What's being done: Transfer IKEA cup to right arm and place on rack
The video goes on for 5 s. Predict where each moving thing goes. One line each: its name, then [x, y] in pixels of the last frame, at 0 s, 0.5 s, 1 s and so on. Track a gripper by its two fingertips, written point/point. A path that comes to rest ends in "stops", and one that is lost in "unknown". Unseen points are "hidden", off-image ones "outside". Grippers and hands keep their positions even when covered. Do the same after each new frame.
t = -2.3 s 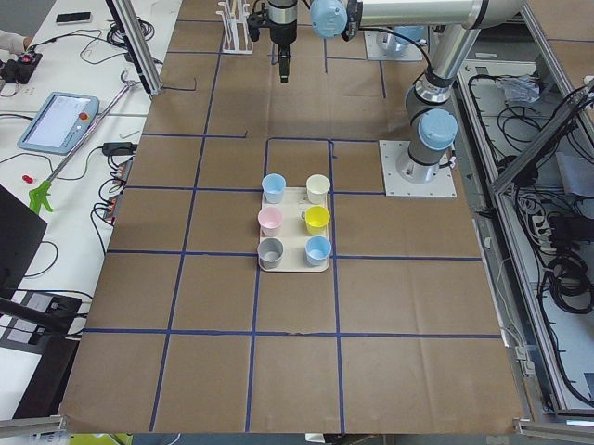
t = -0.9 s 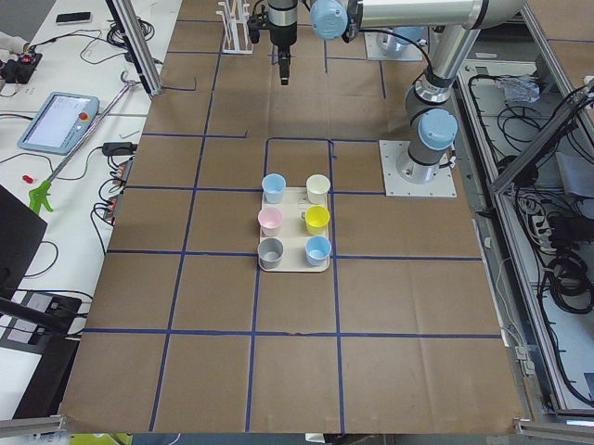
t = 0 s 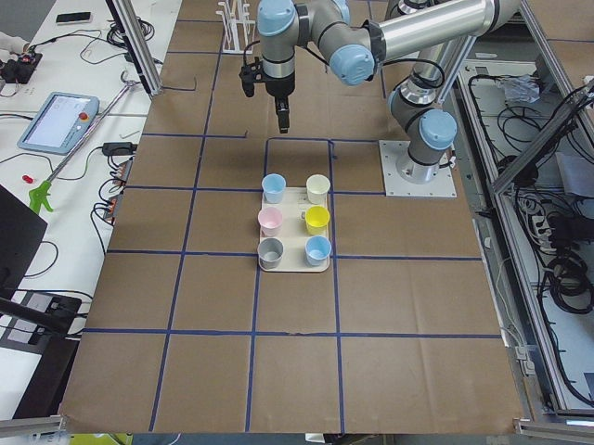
light blue cup: [274, 188] [274, 188] [274, 188] [274, 188] [273, 190] [272, 191] [267, 184] [262, 151] [258, 109] [244, 73] [228, 40]
robot's left gripper: [284, 132]/[281, 110] [271, 153]/[271, 130] [268, 173]/[271, 152] [273, 184]/[276, 163] [278, 187]/[280, 168] [280, 187]/[280, 182] [270, 178]/[270, 177] [265, 144]/[265, 144] [260, 98]/[260, 97] [249, 58]/[249, 57] [235, 32]/[236, 32]
robot's right gripper: outside outside outside outside outside outside outside/[268, 2] outside stops

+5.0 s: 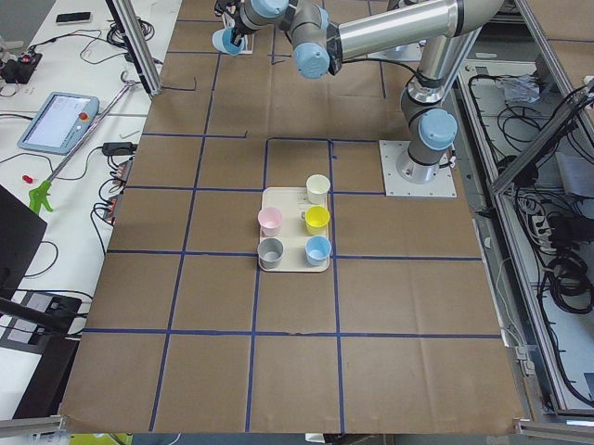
light blue cup: [227, 41] [242, 32] [256, 24] [265, 20] [269, 21] [269, 21] [269, 21] [269, 21] [268, 21] [263, 19] [258, 17]
robot's left gripper: [236, 33]/[236, 32] [246, 27]/[246, 26] [267, 20]/[268, 20] [278, 18]/[278, 17] [280, 19]/[281, 18] [280, 19]/[281, 18] [280, 19]/[281, 18] [280, 19]/[281, 18] [280, 18]/[280, 18] [273, 24]/[281, 17] [263, 34]/[280, 17]
robot's right gripper: outside outside outside/[275, 3] outside/[276, 9] outside/[277, 15] [269, 6]/[281, 26] [264, 11]/[276, 30] [263, 13]/[274, 31] [263, 17]/[272, 30] [263, 17]/[272, 30] [256, 13]/[265, 27]

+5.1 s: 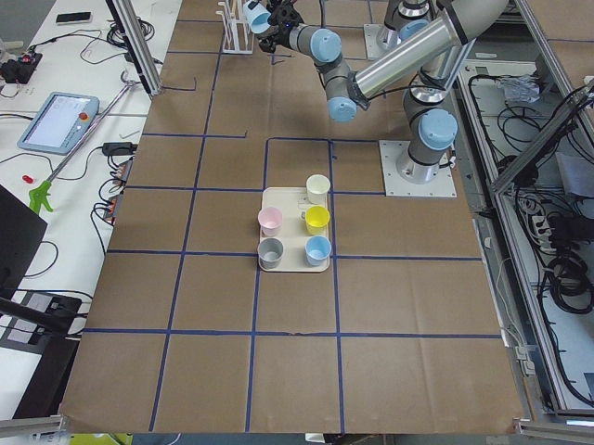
light blue cup: [257, 17] hidden hidden hidden [215, 2] [217, 6] [220, 18] stops
robot's left gripper: [260, 37]/[278, 18] [248, 52]/[263, 29] [231, 76]/[237, 50] [246, 87]/[245, 65] [276, 86]/[272, 66] [281, 90]/[281, 71] [298, 116]/[298, 96] [319, 144]/[319, 122] [318, 165]/[318, 144] [318, 179]/[318, 159] [322, 185]/[322, 165]
robot's right gripper: [252, 11]/[260, 25] outside/[238, 3] outside outside outside [213, 7]/outside [217, 12]/[219, 5] [217, 9]/outside outside outside outside

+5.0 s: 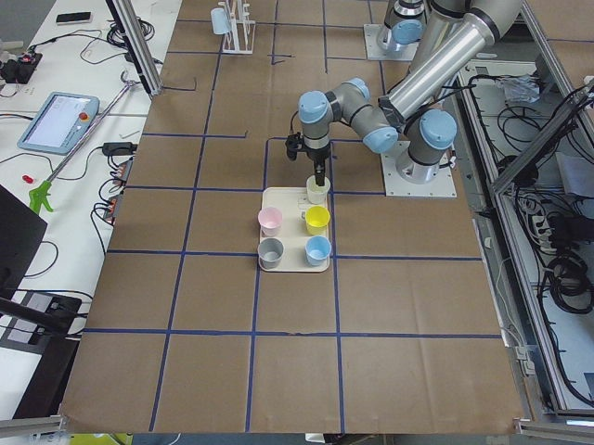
cream cup: [317, 188] [311, 188] [305, 188] [296, 182] [271, 146] [255, 109] [239, 73] [224, 37] [228, 31] [234, 29] [240, 27]
robot's left gripper: [322, 185]/[322, 165] [323, 187]/[323, 171] [317, 181]/[317, 180] [299, 174]/[299, 174] [274, 134]/[274, 133] [249, 80]/[249, 80] [231, 34]/[232, 34] [233, 25]/[233, 24] [240, 24]/[241, 23] [249, 23]/[249, 23] [253, 23]/[253, 22]
robot's right gripper: outside outside outside outside outside outside outside outside/[267, 5] outside/[271, 12] outside/[269, 16] outside/[259, 23]

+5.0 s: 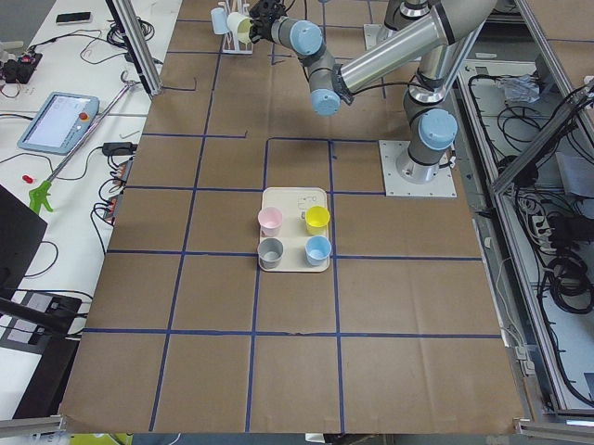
robot's left gripper: [253, 23]/[253, 22] [253, 23]/[253, 22] [253, 22]/[254, 22] [253, 22]/[254, 21] [254, 21]/[254, 21] [254, 21]/[254, 20] [250, 23]/[256, 16] [245, 31]/[262, 10] [238, 49]/[251, 25] [226, 75]/[231, 49] [256, 86]/[255, 65]
robot's right gripper: outside/[260, 22] [237, 5]/[251, 27] [235, 9]/[249, 30] [233, 14]/[246, 35] [233, 17]/[245, 37] [233, 21]/[243, 36] [234, 21]/[244, 36] [233, 20]/[243, 35] [226, 13]/[236, 28] outside/[221, 2] outside

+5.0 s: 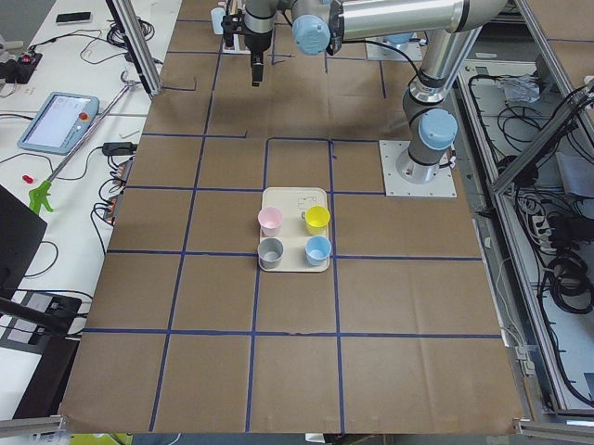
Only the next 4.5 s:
robot's left gripper: [254, 86]/[253, 65] [280, 80]/[278, 60] stops

